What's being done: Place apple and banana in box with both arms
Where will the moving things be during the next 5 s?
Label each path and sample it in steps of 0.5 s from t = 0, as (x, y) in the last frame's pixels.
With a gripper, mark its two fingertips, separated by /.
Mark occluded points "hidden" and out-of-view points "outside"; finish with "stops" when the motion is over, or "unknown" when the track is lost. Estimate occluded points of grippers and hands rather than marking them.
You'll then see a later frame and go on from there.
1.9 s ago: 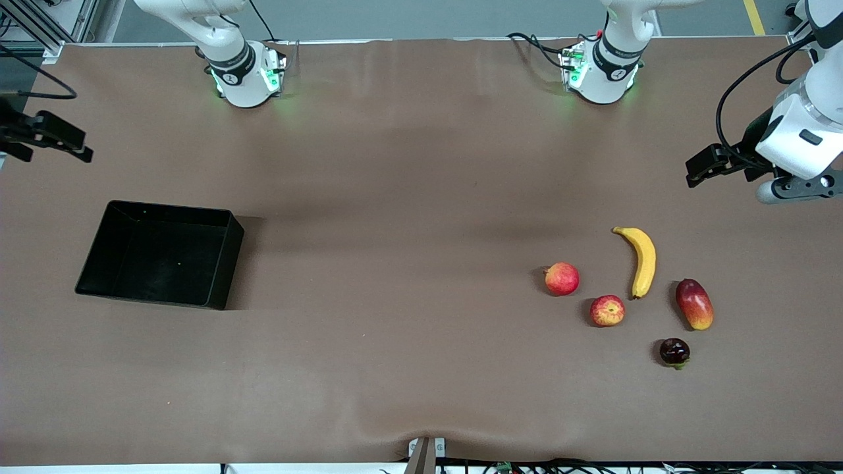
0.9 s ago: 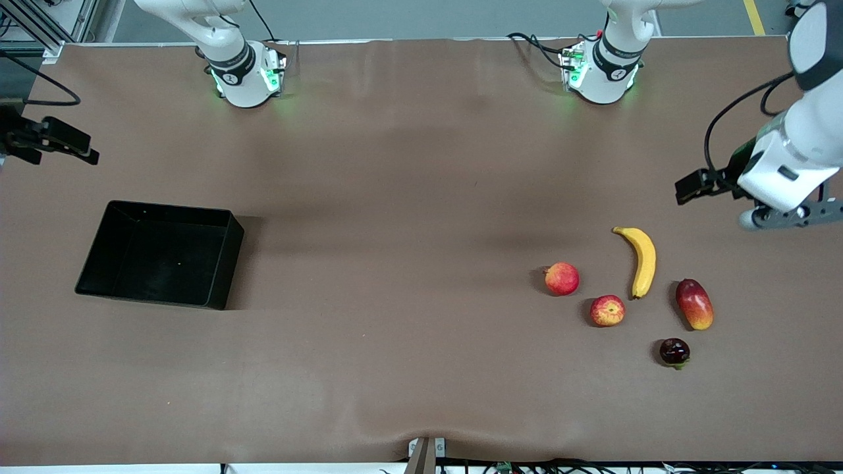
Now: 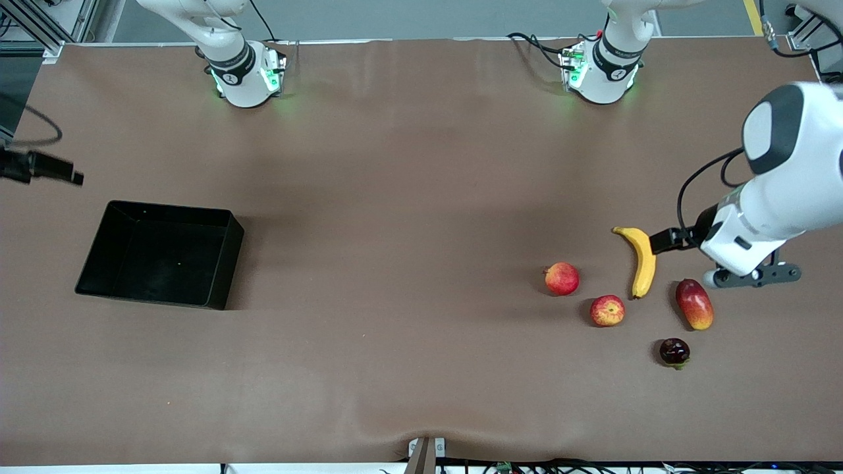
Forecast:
black box: (159, 254) (159, 254) (159, 254) (159, 254) (159, 254) (159, 254) (161, 255) (176, 258) (247, 259) (358, 254) (437, 241)
red-yellow apple: (607, 311) (607, 311) (607, 311) (607, 311) (607, 311) (609, 314) (628, 311) (643, 291) (643, 250) (648, 223) (623, 224)
robot's left gripper: (654, 250)/(700, 246) (636, 278)/(678, 274) (617, 304)/(656, 301) (606, 311)/(643, 309) (594, 313)/(630, 311) (596, 314)/(623, 313) (613, 315)/(643, 313) (630, 292)/(663, 290) (625, 256)/(660, 249) (634, 224)/(670, 216) (608, 228)/(642, 221)
robot's right gripper: (32, 179)/(80, 181) (35, 242)/(76, 248) (41, 259)/(80, 261) (46, 255)/(84, 256) (52, 258)/(87, 261) (79, 263)/(112, 266) (103, 255)/(116, 256) (113, 264)/(114, 264) (177, 279)/(179, 279) (291, 262)/(293, 262) (378, 246)/(380, 246)

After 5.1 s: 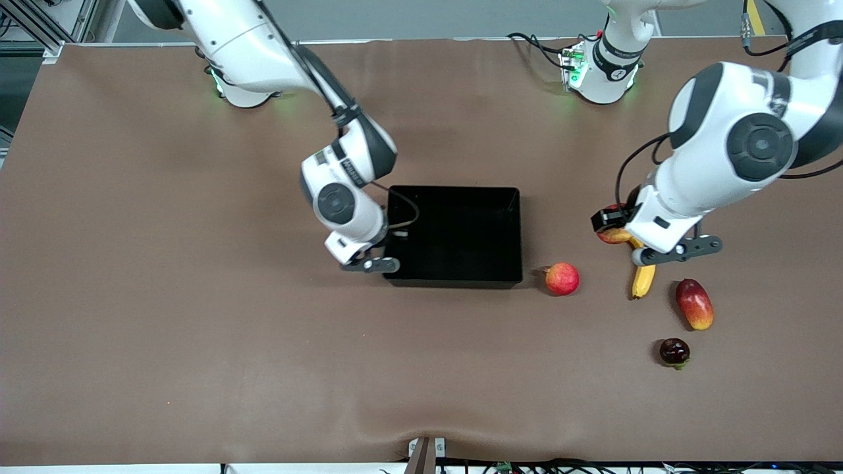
red-yellow apple: (615, 225) (556, 208) (526, 211) (500, 216) hidden (495, 220) stops
robot's left gripper: (599, 228)/(633, 221) (544, 208)/(574, 199) (497, 209)/(523, 200) (487, 219)/(511, 209) (482, 221)/(512, 209) (496, 235)/(530, 218) (606, 260)/(645, 241) (645, 254)/(679, 243) (637, 251)/(665, 244) (642, 254)/(656, 251) (626, 252)/(643, 248)
robot's right gripper: (391, 241)/(393, 241) (387, 244)/(409, 244) (315, 261)/(353, 259) (195, 264)/(232, 262) (131, 227)/(171, 227) (88, 211)/(135, 213) (87, 196)/(137, 196) (69, 185)/(121, 186) (74, 188)/(128, 186) (72, 185)/(126, 182) (73, 170)/(127, 167)

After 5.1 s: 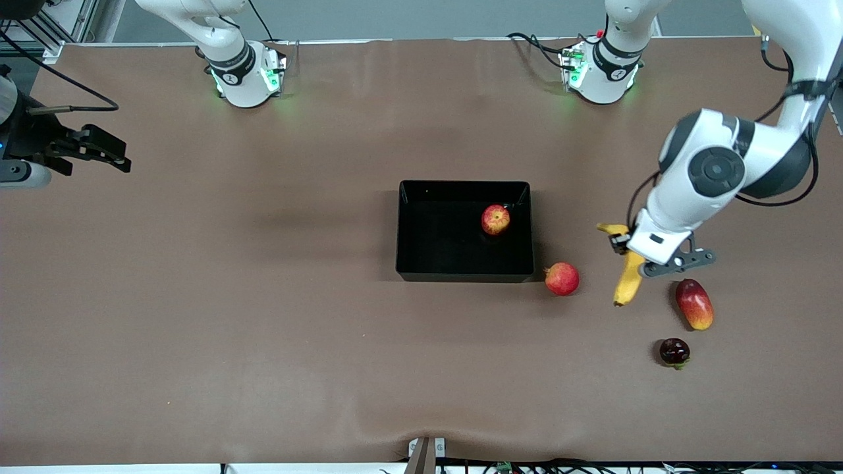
yellow banana: (626, 262) (548, 246) (470, 230) (443, 233) stops
robot's left gripper: (620, 250)/(638, 246) (532, 226)/(547, 218) (464, 216)/(478, 207) (438, 218)/(451, 210) (432, 228)/(448, 218) (458, 263)/(490, 244) (554, 266)/(595, 246) (620, 230)/(668, 215) (699, 194)/(754, 186) (730, 163)/(788, 159) (731, 149)/(789, 144)

